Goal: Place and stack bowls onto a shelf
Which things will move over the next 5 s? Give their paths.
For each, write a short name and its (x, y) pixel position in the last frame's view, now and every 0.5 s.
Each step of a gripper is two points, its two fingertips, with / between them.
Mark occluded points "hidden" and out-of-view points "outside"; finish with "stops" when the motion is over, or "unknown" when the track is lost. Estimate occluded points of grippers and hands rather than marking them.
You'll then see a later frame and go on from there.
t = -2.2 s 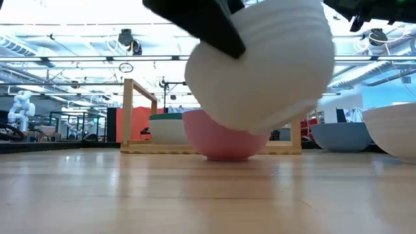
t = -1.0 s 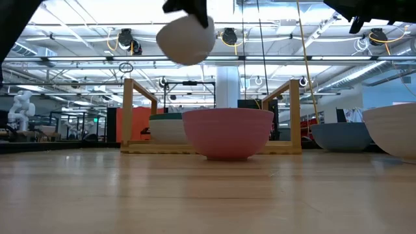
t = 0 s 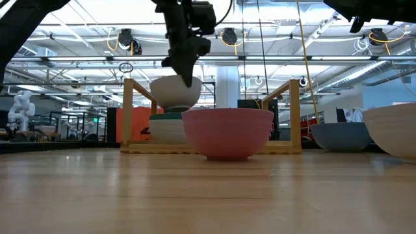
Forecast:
cream ribbed bowl: (176, 93) (174, 108) (175, 110) (174, 111) (175, 111) (175, 111) (175, 111) (173, 111) stops
robot's left gripper: (189, 88)/(189, 88) (188, 101)/(188, 101) (189, 101)/(190, 100) (189, 103)/(191, 102) (193, 94)/(196, 92) (199, 86)/(199, 86) (193, 94)/(193, 94) (193, 99)/(193, 99) (195, 88)/(195, 88) (192, 92)/(192, 92) (189, 100)/(189, 100)

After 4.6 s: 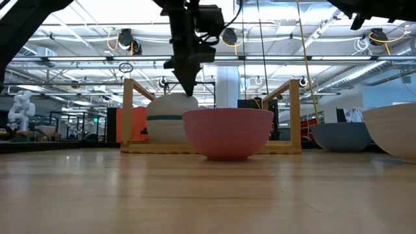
robot's left gripper: (191, 96)/(191, 96) (188, 100)/(188, 100) (189, 99)/(189, 99) (183, 108)/(183, 108) (191, 81)/(191, 81) (180, 85)/(180, 85) (178, 96)/(178, 96) (179, 95)/(179, 95) (180, 99)/(180, 99) (181, 78)/(181, 78) (182, 51)/(182, 51)

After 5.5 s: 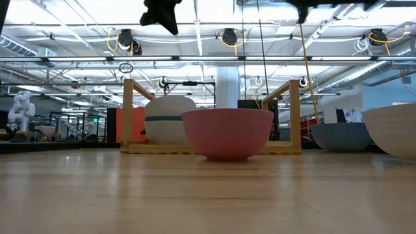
robot's left gripper: (175, 32)/(175, 32) (153, 21)/(153, 21) (141, 11)/(141, 10) (133, 9)/(133, 9) stops
robot's right gripper: outside (222, 11)/(222, 11) (187, 45)/(187, 45) (178, 89)/(178, 89) (177, 94)/(177, 94) (176, 79)/(176, 79) (178, 79)/(179, 80) (182, 85)/(183, 87) (190, 95)/(190, 95) (188, 107)/(189, 107) (192, 72)/(193, 73)

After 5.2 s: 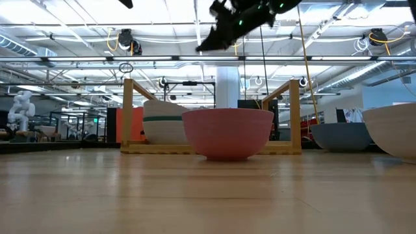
robot's right gripper: (198, 50)/(199, 51) (234, 19)/(234, 20) (292, 21)/(293, 22) (330, 60)/(332, 60) (339, 115)/(341, 115) (332, 120)/(334, 121) (334, 130)/(336, 130) (321, 125)/(322, 126) (329, 121)/(330, 121) (334, 123)/(336, 123) (338, 135)/(339, 135)

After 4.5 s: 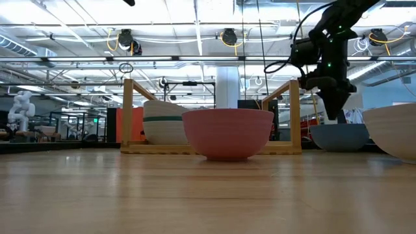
blue-grey bowl: (340, 137) (339, 133) (335, 137) (333, 137) (327, 106) (320, 75) (279, 46) (242, 50) (229, 74) hidden hidden
robot's right gripper: (334, 123)/(336, 123) (338, 135)/(339, 135) (338, 128)/(339, 128) (334, 133)/(335, 133) (334, 130)/(334, 130) (323, 76)/(323, 76) (278, 28)/(278, 28) (243, 49)/(243, 49) (237, 78)/(237, 78) (246, 115)/(246, 115) (250, 125)/(250, 125)

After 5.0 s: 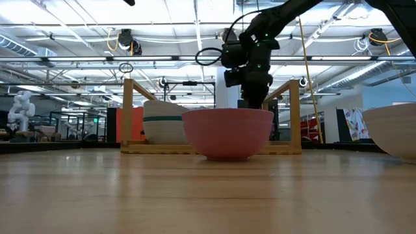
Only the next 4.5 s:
beige ribbed bowl: (411, 132) (411, 132) (411, 132) (411, 132) (411, 132) (411, 132) (411, 132) (406, 132) (378, 77) (271, 41)
robot's right gripper: (250, 125)/(250, 125) (246, 124)/(246, 124) (246, 103)/(246, 103) (305, 55)/(300, 58) (383, 69)/(373, 75) (397, 109)/(386, 115) (379, 122)/(370, 126) (375, 136)/(374, 136) (346, 92)/(346, 92) (262, 55)/(262, 55)

